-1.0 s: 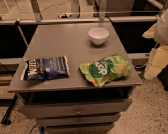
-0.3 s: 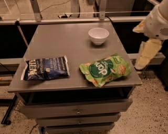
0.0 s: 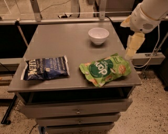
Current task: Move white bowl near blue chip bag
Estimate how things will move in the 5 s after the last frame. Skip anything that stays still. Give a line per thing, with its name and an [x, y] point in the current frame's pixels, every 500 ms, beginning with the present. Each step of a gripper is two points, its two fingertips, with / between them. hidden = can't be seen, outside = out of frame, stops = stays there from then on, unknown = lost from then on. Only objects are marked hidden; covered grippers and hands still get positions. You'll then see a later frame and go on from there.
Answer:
white bowl: [99, 36] [99, 36] [99, 36] [99, 36] [99, 36] [99, 36] [99, 36] [92, 35] [85, 35] [82, 35] [75, 36]
robot gripper: [127, 58]/[121, 25] [126, 58]/[120, 25] [121, 56]/[115, 24] [114, 53]/[107, 23] [108, 51]/[102, 25] [104, 50]/[99, 29] [98, 46]/[96, 36] [92, 44]/[91, 36] [86, 42]/[86, 36] [84, 42]/[84, 37] [79, 43]/[78, 38]

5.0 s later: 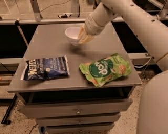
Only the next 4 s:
white bowl: [75, 36] [64, 39] [54, 43] [47, 46] [45, 48] [45, 49] stops
blue chip bag: [46, 69] [46, 69] [46, 69] [46, 69] [46, 69] [46, 69] [46, 69] [49, 71] [51, 72]
robot gripper: [79, 43]/[78, 38] [71, 46]/[69, 41] [62, 51]/[60, 45] [56, 54]/[53, 49] [54, 56]/[51, 51] [54, 57]/[51, 52] [54, 58]/[50, 52] [60, 62]/[45, 46] [67, 66]/[40, 41]

